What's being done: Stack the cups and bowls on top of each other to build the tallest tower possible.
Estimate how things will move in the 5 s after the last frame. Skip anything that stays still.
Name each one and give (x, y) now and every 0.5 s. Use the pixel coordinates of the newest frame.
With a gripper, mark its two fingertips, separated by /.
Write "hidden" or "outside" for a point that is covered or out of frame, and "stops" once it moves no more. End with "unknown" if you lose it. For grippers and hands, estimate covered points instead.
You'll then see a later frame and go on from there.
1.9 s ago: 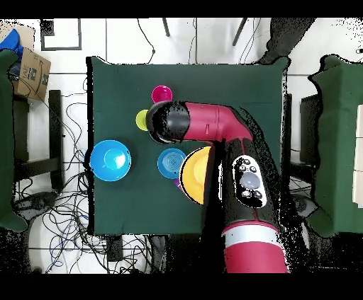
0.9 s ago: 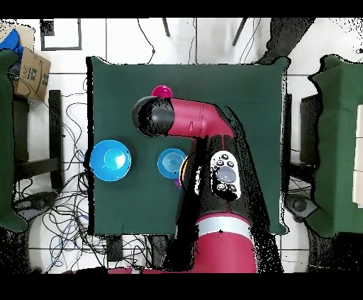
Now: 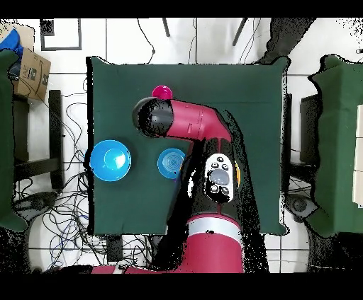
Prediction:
gripper: (163, 111)/(172, 118) (158, 110)/(167, 117) (157, 109)/(166, 117) (159, 108)/(168, 116) (159, 106)/(167, 113) (157, 107)/(166, 114) (153, 109)/(162, 115) (152, 108)/(161, 115) (150, 108)/(159, 115) (152, 106)/(160, 115) (154, 108)/(163, 116)

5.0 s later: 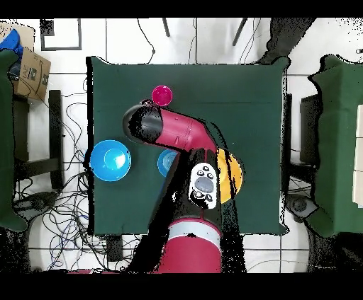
gripper: (154, 108)/(163, 116) (155, 112)/(163, 119) (155, 120)/(164, 127) (153, 124)/(162, 131) (153, 124)/(161, 131) (153, 128)/(161, 135) (149, 129)/(158, 135) (150, 124)/(158, 128) (151, 116)/(151, 116) (155, 120)/(155, 121) (152, 121)/(161, 127)

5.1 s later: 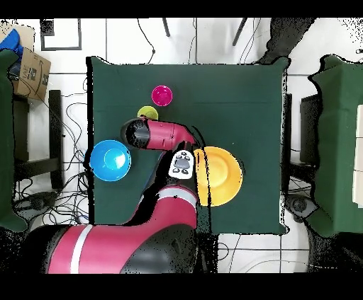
gripper: (152, 121)/(160, 127) (151, 121)/(159, 127) (151, 122)/(159, 128) (153, 117)/(162, 123) (153, 116)/(162, 123) (152, 117)/(161, 123) (152, 118)/(161, 125) (154, 123)/(163, 130) (157, 123)/(165, 129) (158, 119)/(158, 119) (160, 118)/(160, 118)

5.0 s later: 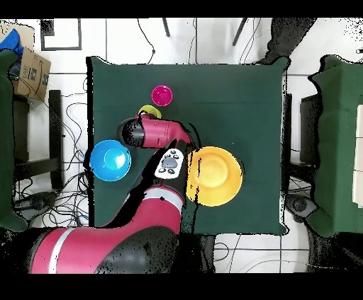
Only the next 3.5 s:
lime green cup: (150, 116) (150, 116) (150, 115) (162, 117) (184, 114) (191, 113) (189, 126) (189, 136)
gripper: (160, 118)/(160, 118) (160, 118)/(160, 118) (160, 116)/(160, 116) (171, 119)/(171, 119) (202, 120)/(202, 120) (208, 118)/(208, 118) (205, 131)/(205, 131) (204, 140)/(204, 140)

